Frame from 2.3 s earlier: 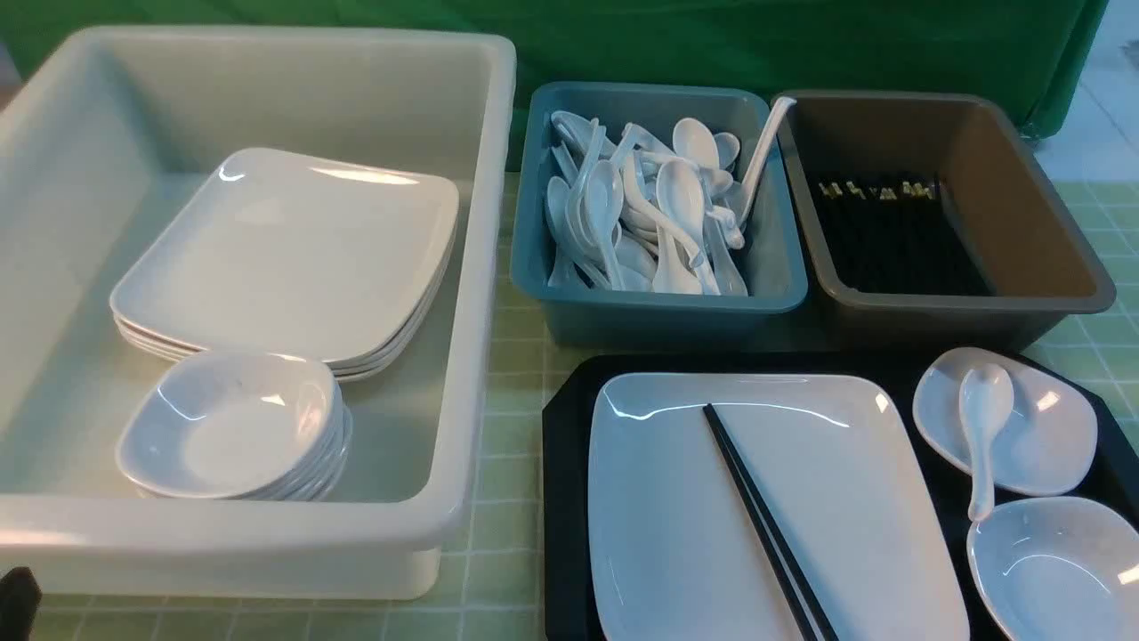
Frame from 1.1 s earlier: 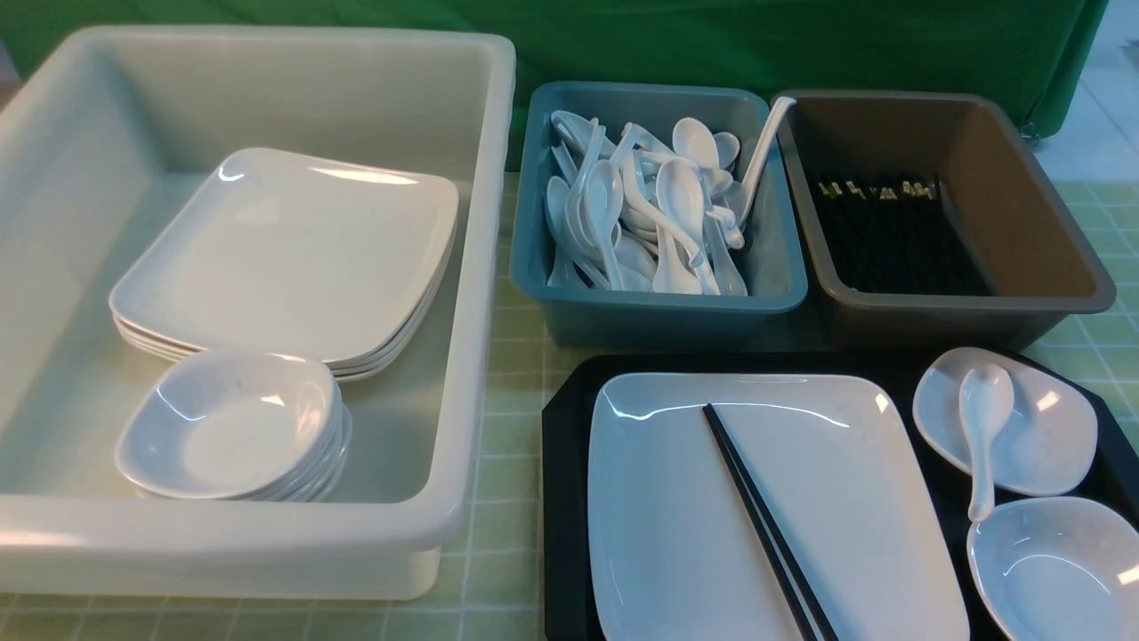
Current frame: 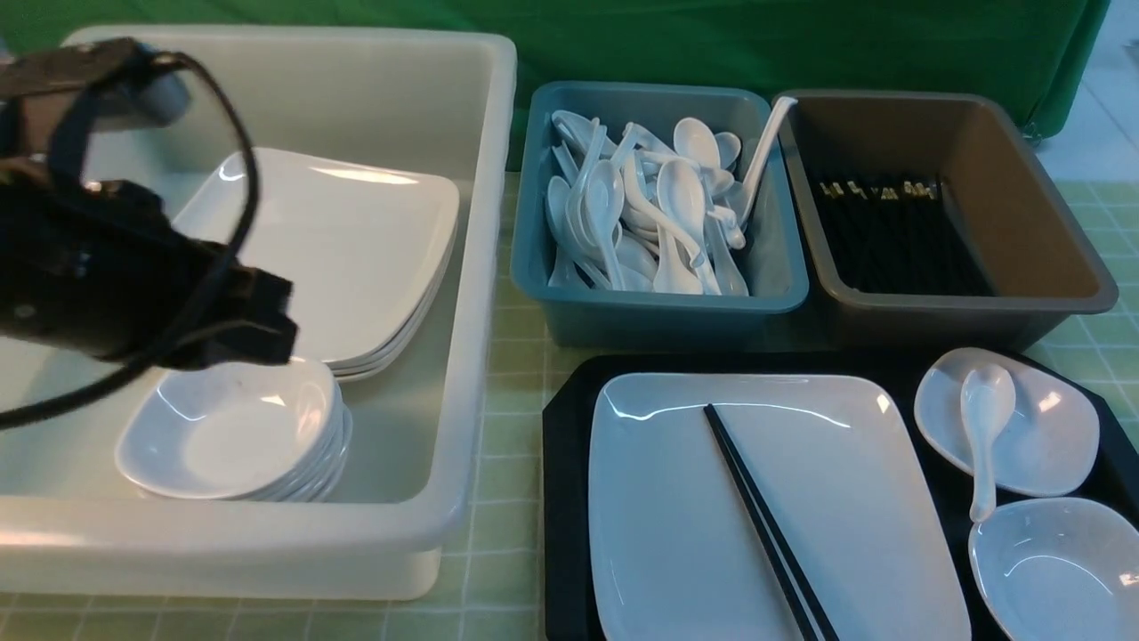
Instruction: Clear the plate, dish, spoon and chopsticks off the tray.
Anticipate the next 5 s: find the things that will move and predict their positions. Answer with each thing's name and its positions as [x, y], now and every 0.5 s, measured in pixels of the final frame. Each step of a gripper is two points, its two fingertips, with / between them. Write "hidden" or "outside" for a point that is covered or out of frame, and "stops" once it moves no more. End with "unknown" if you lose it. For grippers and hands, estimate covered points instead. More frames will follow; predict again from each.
white spoon: [984, 429] [984, 429] [983, 431] [994, 423] [934, 255] [699, 96] [694, 213] stops
black chopsticks: [776, 541] [776, 541] [776, 541] [776, 541] [776, 541] [776, 541] [776, 541] [776, 541] [776, 541] [820, 506] [912, 296]
robot's left gripper: [277, 326]/[277, 326] [737, 376]/[737, 376] [834, 372]/[834, 372] [821, 374]/[821, 374] [699, 238]/[699, 238] [524, 170]/[524, 170] [539, 202]/[539, 202] [537, 360]/[537, 360] [549, 369]/[549, 369] [554, 368]/[554, 368] [728, 121]/[728, 121]
robot's right gripper: outside [1028, 411]/[1051, 414] [953, 427]/[1004, 438] [959, 449]/[979, 454] [909, 282]/[929, 286] [679, 105]/[698, 111] [740, 67]/[774, 70] [774, 487]/[831, 449] [750, 554]/[812, 520] [790, 551]/[802, 544] [932, 163]/[948, 161]

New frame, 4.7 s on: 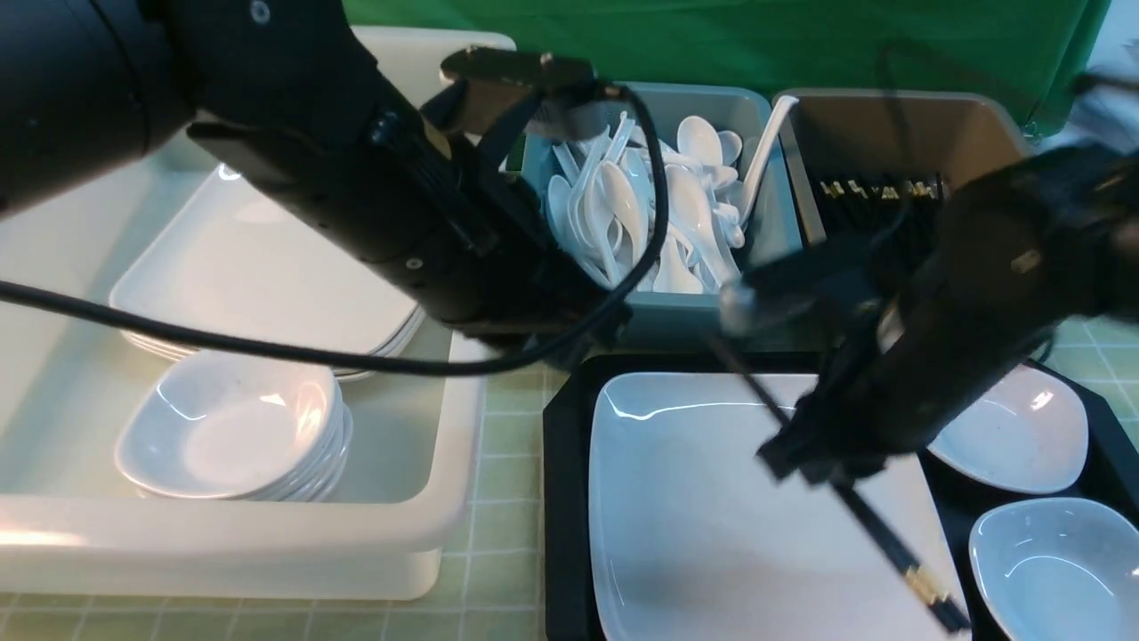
black chopsticks: [842, 488] [959, 167] [908, 240] stops
small white dish: [1064, 575] [1064, 575] [1064, 575] [1064, 575] [1064, 575] [1067, 575] [1082, 572] [1097, 569] [930, 444] [476, 282] [274, 277]
robot's left gripper: [573, 343]/[573, 343] [800, 137]/[800, 137] [719, 283]/[719, 283] [674, 303]/[675, 304] [691, 389]/[717, 403] [848, 395]/[848, 395] [792, 379]/[792, 379] [756, 431]/[756, 432] [613, 278]/[614, 278] [69, 126]/[69, 126] outside
robot's right gripper: [807, 486]/[820, 479] [959, 71]/[974, 70] [911, 148]/[971, 149] [1132, 230]/[1135, 229] outside outside/[1092, 626] outside/[1064, 632] [1024, 635]/[1044, 624] [1058, 354]/[1063, 352] [468, 184]/[472, 182] [194, 343]/[198, 339]

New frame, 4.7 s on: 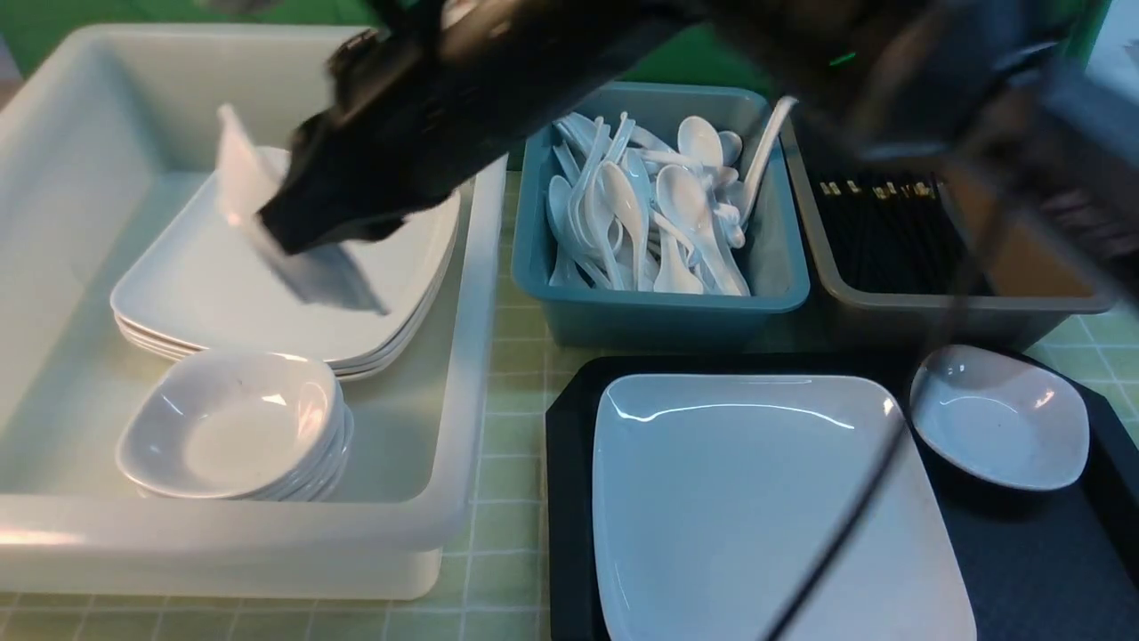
small white dish: [997, 418] hidden hidden hidden [1001, 418] [1020, 416] [1040, 414] [971, 345] [533, 122] [223, 338] [228, 396]
small white dish: [294, 217] [262, 316] [230, 415] stops
robot's left gripper: outside outside outside [326, 327]/[327, 327] [658, 436]/[659, 437] [618, 398]/[618, 399] [613, 391]/[614, 391] [620, 259]/[621, 259] outside outside outside
robot's right gripper: [289, 230]/[293, 227] [204, 384]/[212, 372] [205, 402]/[258, 335] [738, 159]/[741, 156] [990, 458]/[1047, 427] [957, 493]/[1004, 452] [975, 471]/[983, 462] [998, 350]/[1003, 348] [447, 124]/[451, 120] [194, 375]/[200, 367] [167, 400]/[215, 332]

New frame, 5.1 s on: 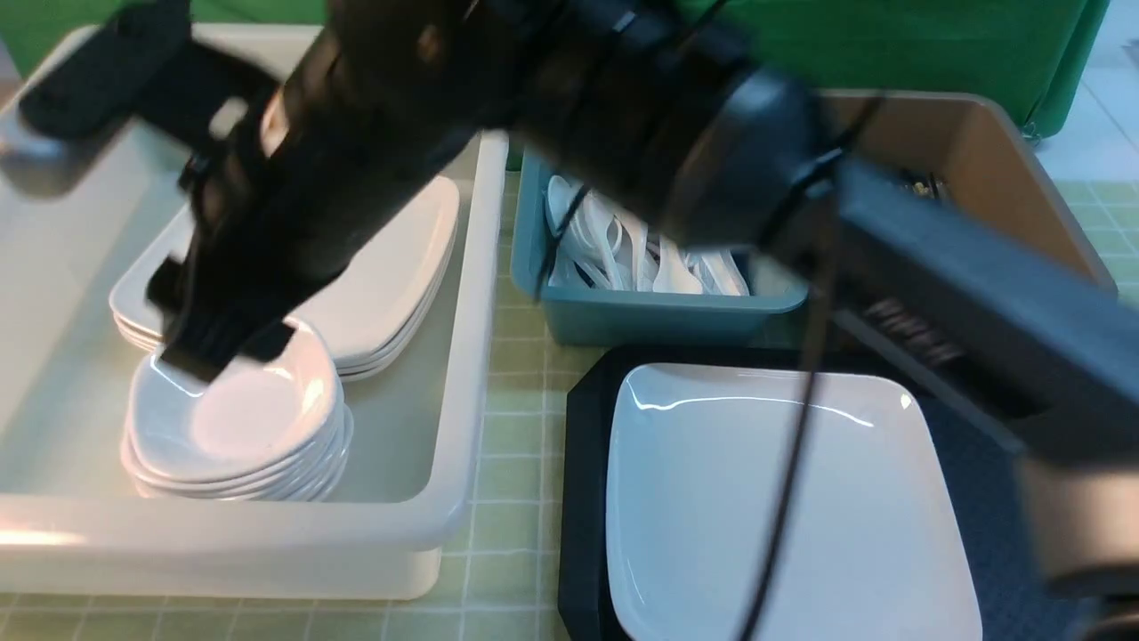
white square plate: [788, 513] [788, 513] [788, 513] [780, 516] [773, 517] [790, 487] [798, 351] [692, 75] [352, 44] [274, 126] [297, 176]
black tray: [876, 509] [876, 509] [876, 509] [867, 513] [856, 516] stops
robot's left gripper: outside [198, 293]/[199, 293] [180, 314]/[180, 314] [128, 326]/[129, 326] [127, 326]/[128, 326] [127, 322]/[128, 322] [123, 289]/[124, 290] [10, 228]/[11, 228] outside outside outside
robot's right gripper: [187, 348]/[236, 279] [900, 127]/[900, 126] [931, 431]/[978, 438] [857, 400]/[901, 404] [849, 424]/[870, 423] [893, 345]/[896, 344] [949, 185]/[953, 183] outside outside outside [405, 69]/[412, 67]

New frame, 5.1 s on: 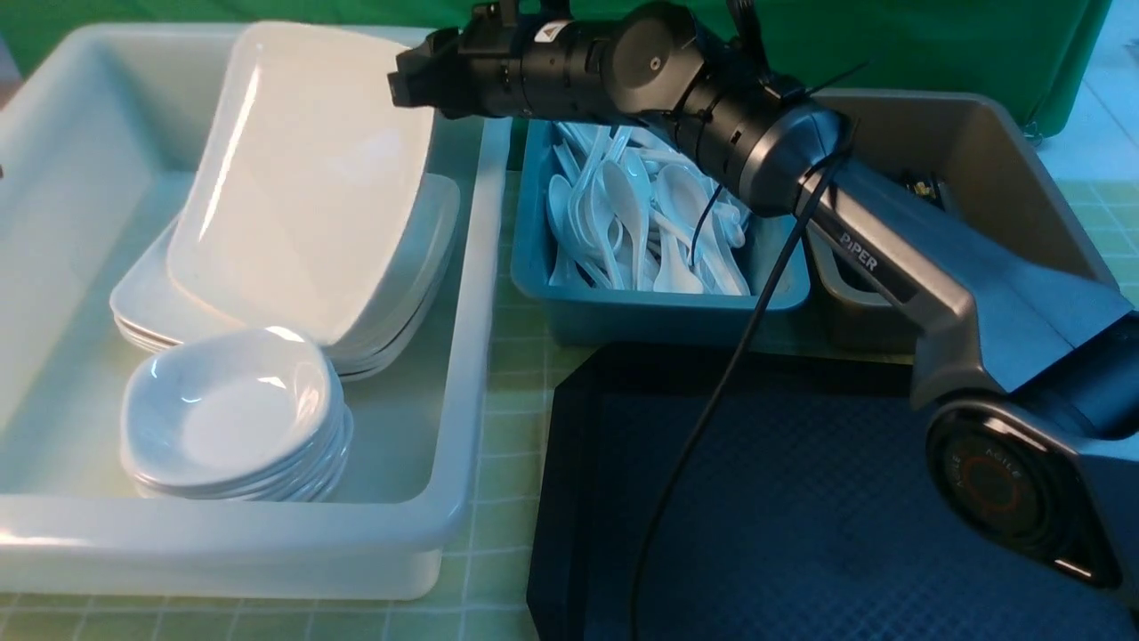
white square plate: [303, 185] [289, 232] [283, 251] stops
robot's left gripper: outside outside [157, 201]/[158, 201] [459, 278]/[460, 279] [365, 391]/[366, 392] [207, 506]/[208, 506] [196, 494]/[197, 494] [36, 489]/[37, 489] [46, 571]/[47, 571] stops
robot's right gripper: [402, 69]/[419, 66] [400, 62]/[439, 53] outside outside outside outside outside outside outside outside outside

